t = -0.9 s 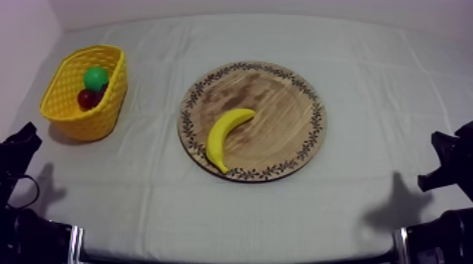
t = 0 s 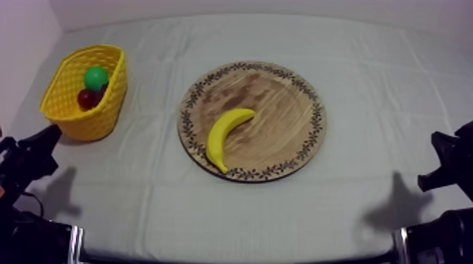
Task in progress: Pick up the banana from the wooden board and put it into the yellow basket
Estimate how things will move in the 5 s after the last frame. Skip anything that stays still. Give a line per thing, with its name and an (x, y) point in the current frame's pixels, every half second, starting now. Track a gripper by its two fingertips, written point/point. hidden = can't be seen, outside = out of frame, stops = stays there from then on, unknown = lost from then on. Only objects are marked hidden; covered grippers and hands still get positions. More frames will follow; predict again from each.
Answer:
yellow banana: (223, 135) (223, 135) (223, 135) (223, 135) (223, 135) (223, 135) (223, 135) (223, 135) (223, 135) (222, 135) (225, 120)
robot's left gripper: (60, 131)/(60, 131) (67, 128)/(67, 128) (75, 84)/(75, 84) (169, 56)/(169, 56) (223, 50)/(229, 54) (201, 45)/(242, 71) (204, 81)/(245, 118) (205, 106)/(241, 136) (203, 115)/(237, 141) (210, 123)/(228, 135) (216, 120)/(228, 129)

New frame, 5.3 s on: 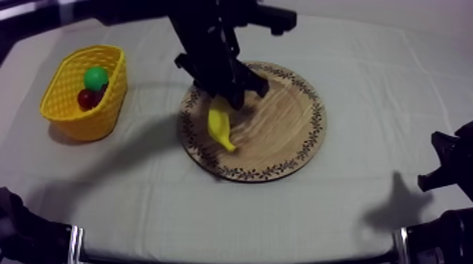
yellow banana: (229, 105) (209, 80) (147, 65) (83, 59) (61, 68) (82, 84) (88, 90) (92, 94) stops
robot's left gripper: (218, 98)/(233, 105) (208, 65)/(226, 70) (142, 64)/(157, 66) (67, 68)/(81, 66) (53, 73)/(66, 70) (75, 89)/(92, 87) (64, 89)/(99, 87) (62, 86)/(87, 84) (50, 101)/(67, 101) (46, 136)/(48, 136) (38, 137)/(38, 137)

